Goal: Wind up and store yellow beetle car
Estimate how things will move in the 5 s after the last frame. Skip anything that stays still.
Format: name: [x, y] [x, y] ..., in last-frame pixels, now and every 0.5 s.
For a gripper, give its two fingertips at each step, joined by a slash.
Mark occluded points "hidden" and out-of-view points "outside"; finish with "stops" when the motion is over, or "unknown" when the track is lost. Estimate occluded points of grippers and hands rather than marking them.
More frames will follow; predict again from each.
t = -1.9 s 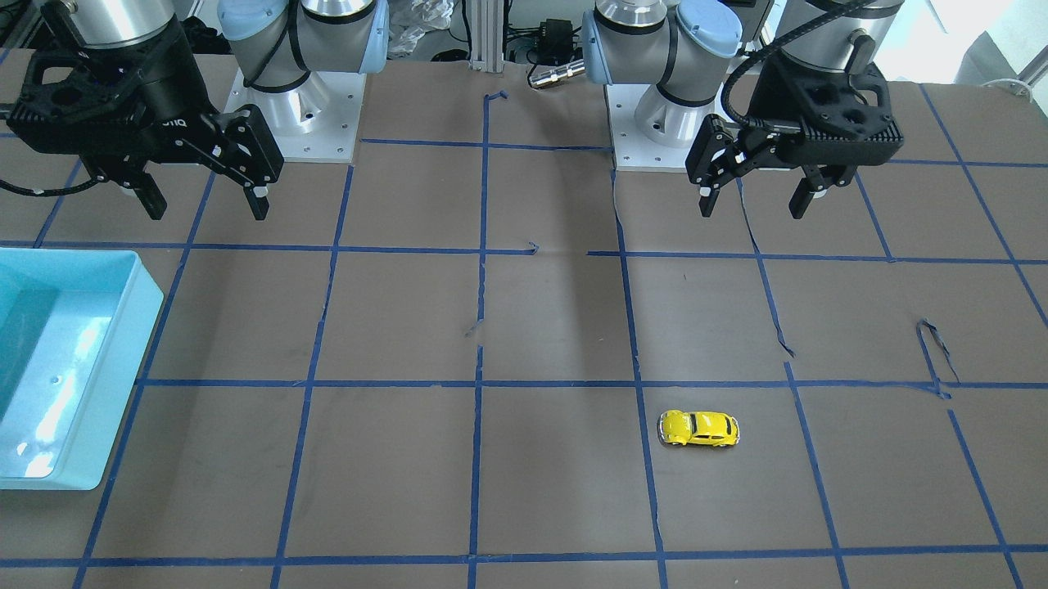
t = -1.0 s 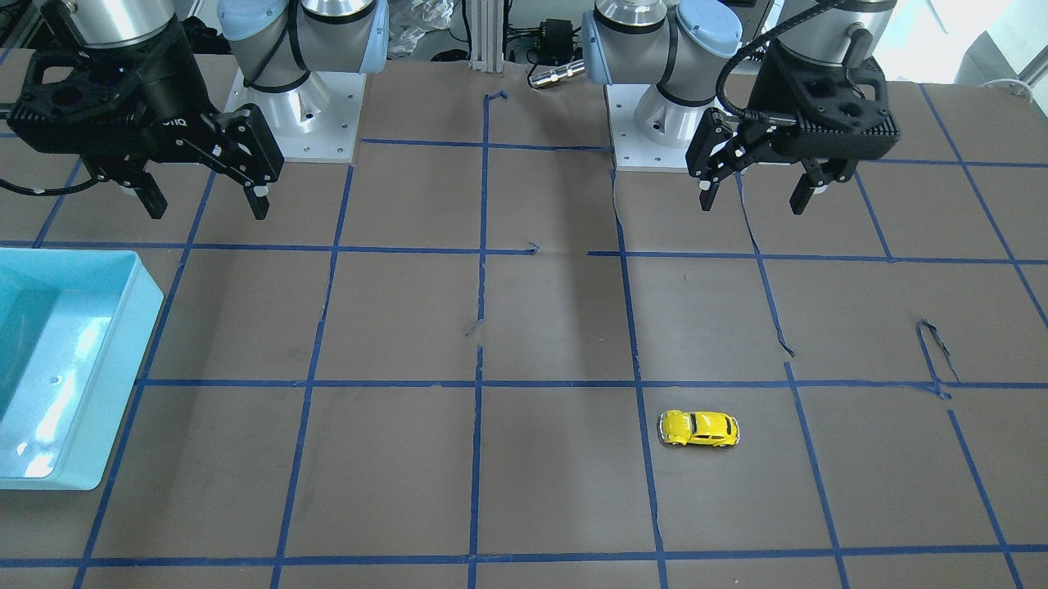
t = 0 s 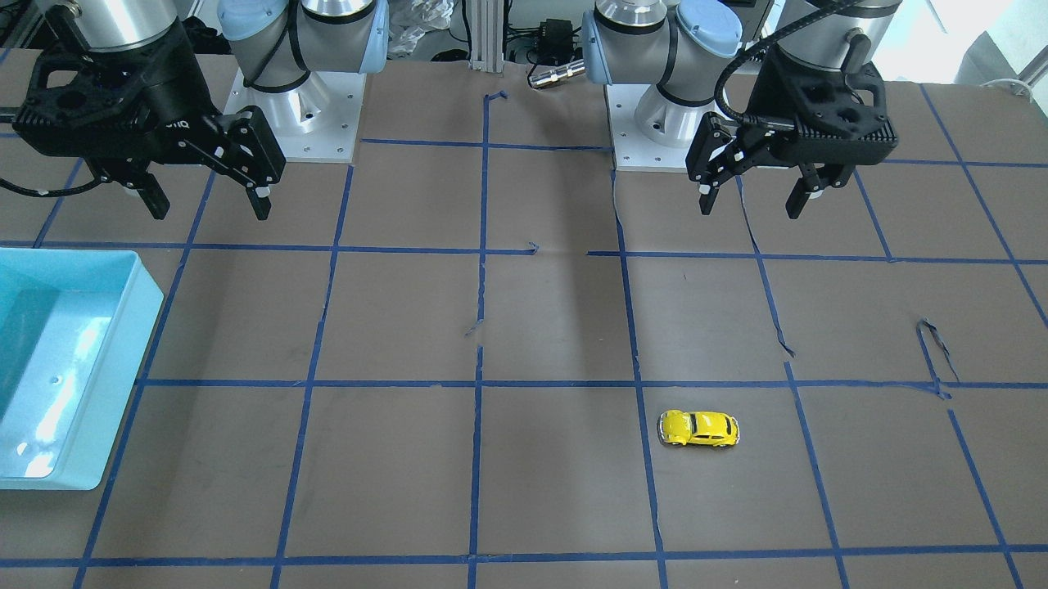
robot's left gripper: [785, 214]/[706, 210] [786, 217]/[705, 213] [785, 213]/[704, 209] [787, 233]/[704, 219] [758, 320]/[692, 279] [735, 383]/[694, 326] [721, 443]/[696, 384] [709, 459]/[688, 402] [707, 457]/[690, 403] [699, 442]/[689, 395] [701, 448]/[693, 401]

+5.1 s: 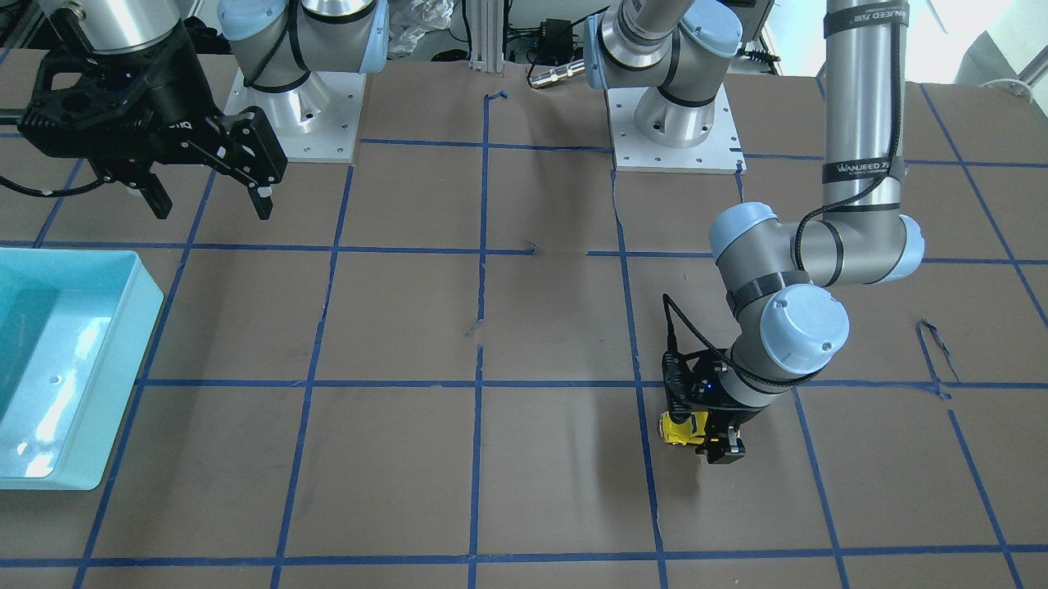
yellow beetle toy car: [699, 429] [711, 429] [723, 429] [745, 428] [769, 426] [776, 425] [711, 425] [522, 429] [342, 435] [189, 440] [176, 441]
robot's left gripper: [701, 450]/[693, 403] [700, 443]/[695, 416] [718, 442]/[712, 415] [749, 442]/[742, 415] [779, 438]/[771, 412] [786, 437]/[778, 410] [797, 450]/[780, 393] [788, 449]/[767, 392] [753, 432]/[720, 371] [754, 383]/[697, 334] [754, 323]/[681, 297]

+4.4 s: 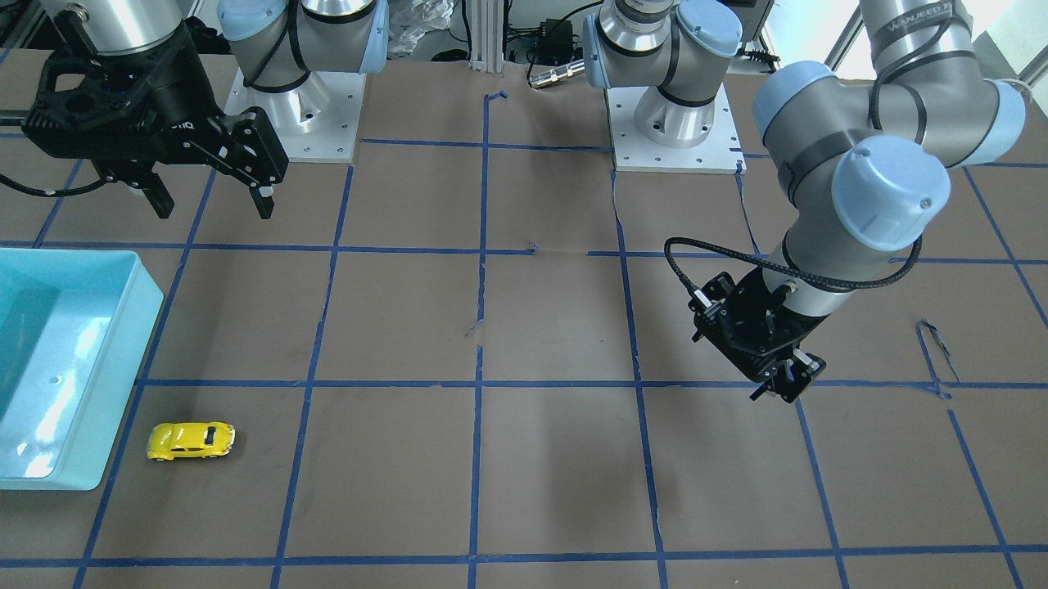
yellow beetle toy car: [192, 440] [179, 441] [165, 441] [156, 442] [156, 442] [156, 442] [156, 442] [156, 442] [149, 439] [137, 436] [99, 431]
robot's left gripper: [751, 392]/[699, 340] [753, 334]/[682, 304] [765, 260]/[688, 248] [774, 231]/[695, 225] [773, 217]/[695, 212] [773, 214]/[697, 212] [777, 225]/[700, 225] [781, 239]/[703, 238] stops
robot's right gripper: [266, 213]/[174, 210] [266, 213]/[175, 211] [259, 225]/[167, 225] [238, 275]/[150, 293] [197, 343]/[132, 390] [169, 377]/[140, 437] [157, 394]/[146, 454] [153, 397]/[146, 453] [153, 415]/[149, 446] [136, 418]/[129, 451] [64, 407]/[52, 443]

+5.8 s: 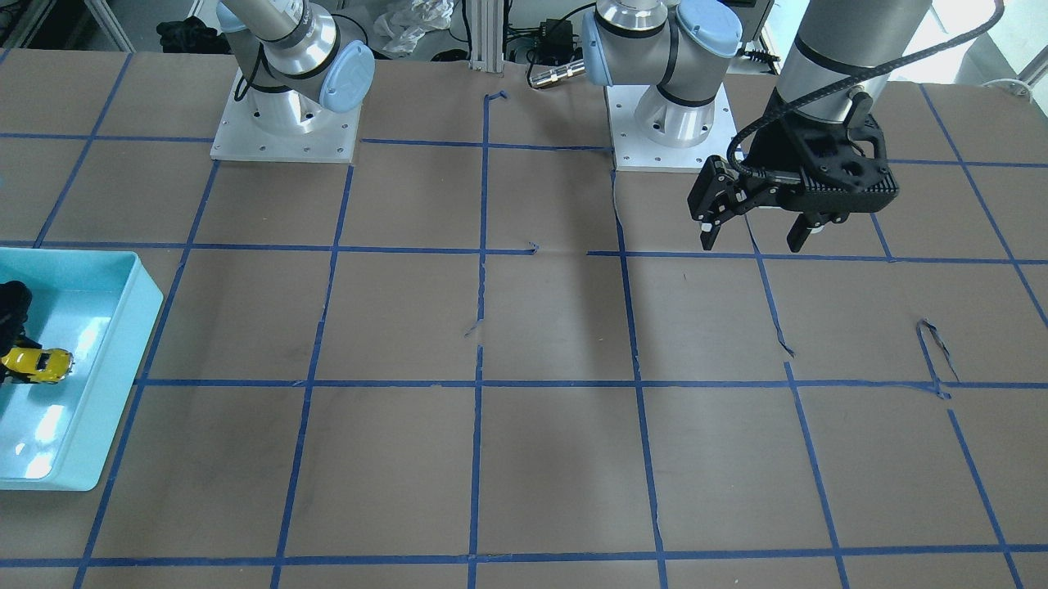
yellow beetle toy car: [31, 363] [48, 357] stops
robot's right gripper: [26, 347]/[14, 375] [52, 332]/[40, 361] [23, 309]/outside [16, 266]/outside [66, 211]/outside [234, 179]/[148, 214] [320, 214]/[232, 220] [323, 226]/[235, 229] [321, 226]/[233, 230] stops

